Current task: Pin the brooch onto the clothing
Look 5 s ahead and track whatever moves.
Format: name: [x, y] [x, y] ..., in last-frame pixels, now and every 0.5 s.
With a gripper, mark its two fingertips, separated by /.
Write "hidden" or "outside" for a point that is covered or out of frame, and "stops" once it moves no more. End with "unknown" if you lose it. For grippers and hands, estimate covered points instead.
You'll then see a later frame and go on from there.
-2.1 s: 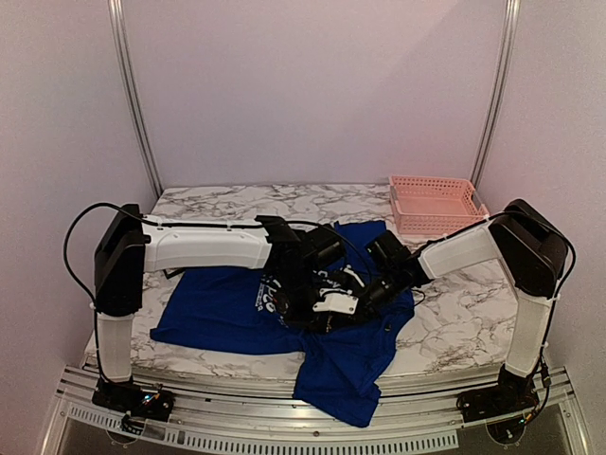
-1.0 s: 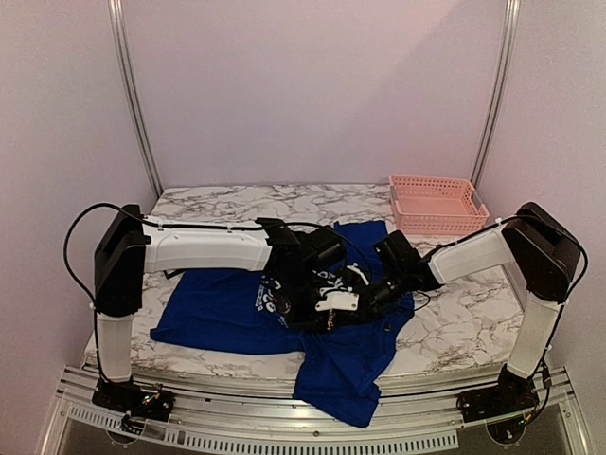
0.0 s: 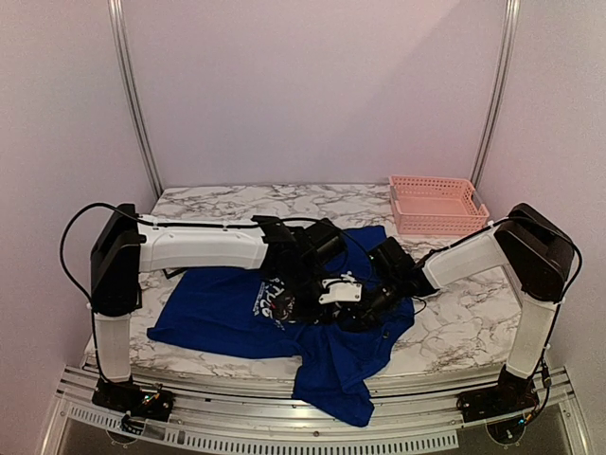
gold brooch: [336, 313] [335, 314] [333, 315] [331, 315] [330, 315] [329, 313] [331, 310] [336, 305] [344, 299] [346, 299] [342, 312]
robot's left gripper: [329, 321]/[329, 321] [329, 327]/[329, 327] [325, 330]/[325, 330] [323, 333]/[323, 333] [321, 324]/[321, 330] [308, 301]/[307, 319] [282, 300]/[282, 317] [292, 313]/[294, 331] [318, 308]/[316, 331] [326, 323]/[323, 338] [329, 331]/[325, 343]
robot's right gripper: [330, 333]/[331, 333] [334, 335]/[334, 335] [335, 330]/[335, 330] [336, 329]/[336, 329] [337, 328]/[337, 328] [337, 318]/[337, 318] [339, 311]/[340, 311] [346, 315]/[346, 315] [354, 299]/[354, 299] [353, 302]/[353, 302] [347, 311]/[347, 311]

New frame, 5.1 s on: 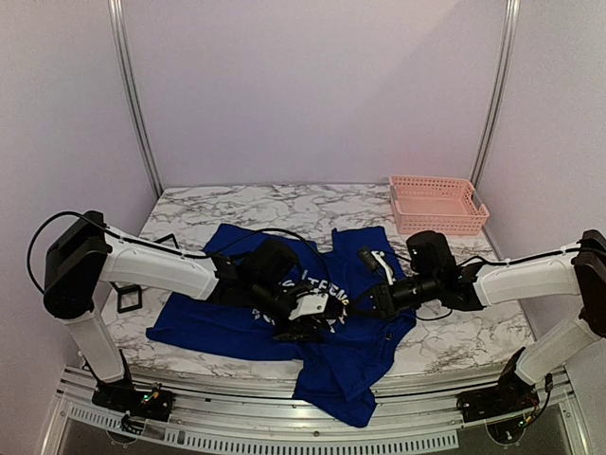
gold brooch: [341, 314] [338, 321] [336, 329] [334, 328] [334, 327] [334, 327] [332, 329] [330, 331] stops
robot's right gripper: [346, 310]/[346, 310] [346, 318]/[346, 318] [344, 326]/[344, 326] [342, 326]/[342, 326] [341, 326]/[341, 326] [340, 326]/[340, 326] [338, 331]/[338, 331] [335, 337]/[335, 337] stops

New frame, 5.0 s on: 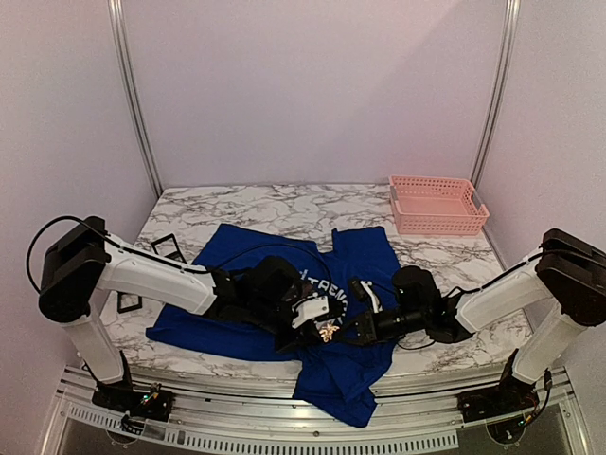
gold brooch: [328, 332] [327, 332] [325, 332] [324, 334] [324, 340] [326, 344] [328, 335] [328, 345] stops
robot's left gripper: [321, 339]/[321, 339] [319, 336]/[319, 336] [316, 335]/[317, 335] [314, 339]/[314, 340] [309, 324]/[314, 339] [316, 297]/[314, 320] [314, 321]/[310, 331] [321, 347]/[317, 354] [324, 350]/[320, 358] [324, 354]/[321, 358] [324, 356]/[321, 361]

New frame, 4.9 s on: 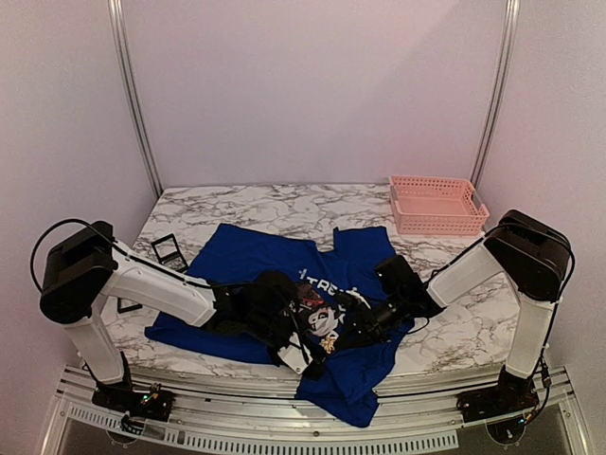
robot's left gripper: [324, 356]/[321, 361] [325, 355]/[321, 360] [326, 355]/[321, 359] [328, 353]/[324, 357] [329, 351]/[324, 357] [329, 349]/[325, 354] [327, 351]/[324, 356] [325, 349]/[321, 355] [325, 348]/[323, 352] stops

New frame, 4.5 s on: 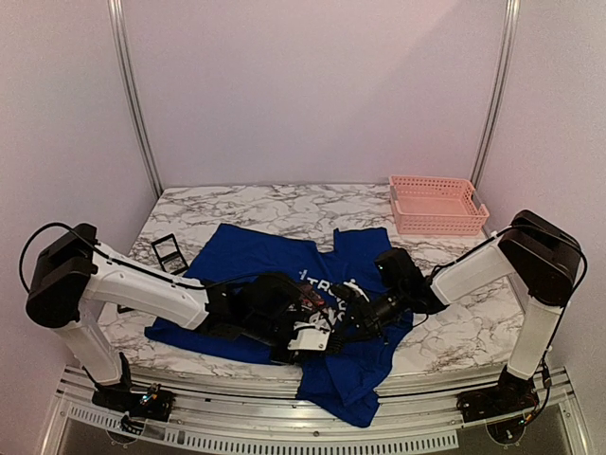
gold brooch: [326, 339] [325, 339] [323, 342] [323, 342] [324, 341] [325, 338] [326, 335] [328, 333] [330, 332] stops
robot's left gripper: [323, 348]/[323, 350] [322, 347]/[322, 348] [341, 318]/[342, 327] [329, 305]/[331, 332] [313, 322]/[322, 355] [319, 330]/[326, 353] [323, 335]/[327, 346] [327, 335]/[329, 340] [329, 336]/[329, 338] [328, 337]/[329, 338] [329, 332]/[330, 333]

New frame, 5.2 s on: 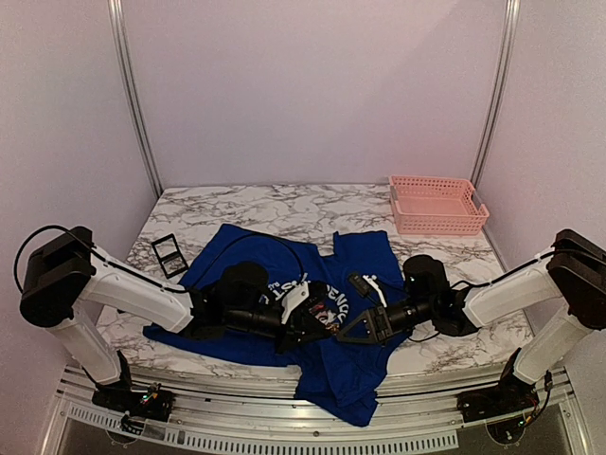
gold brooch: [332, 328] [333, 326] [334, 323] [335, 322] [336, 320] [338, 316] stops
robot's left gripper: [330, 332]/[330, 333] [330, 332]/[330, 333] [332, 326]/[333, 330] [333, 326]/[334, 328] [335, 324]/[335, 326] [335, 322]/[336, 323] [333, 321]/[336, 328] [333, 318]/[337, 331] [335, 320]/[336, 323] stops
robot's right gripper: [337, 339]/[338, 339] [337, 337]/[337, 337] [337, 336]/[337, 335] [337, 335]/[337, 335] [338, 330]/[338, 330] [339, 328]/[339, 328] [337, 329]/[337, 329] [337, 330]/[337, 330] [337, 328]/[337, 328] [338, 327]/[339, 326] [343, 320]/[344, 316]

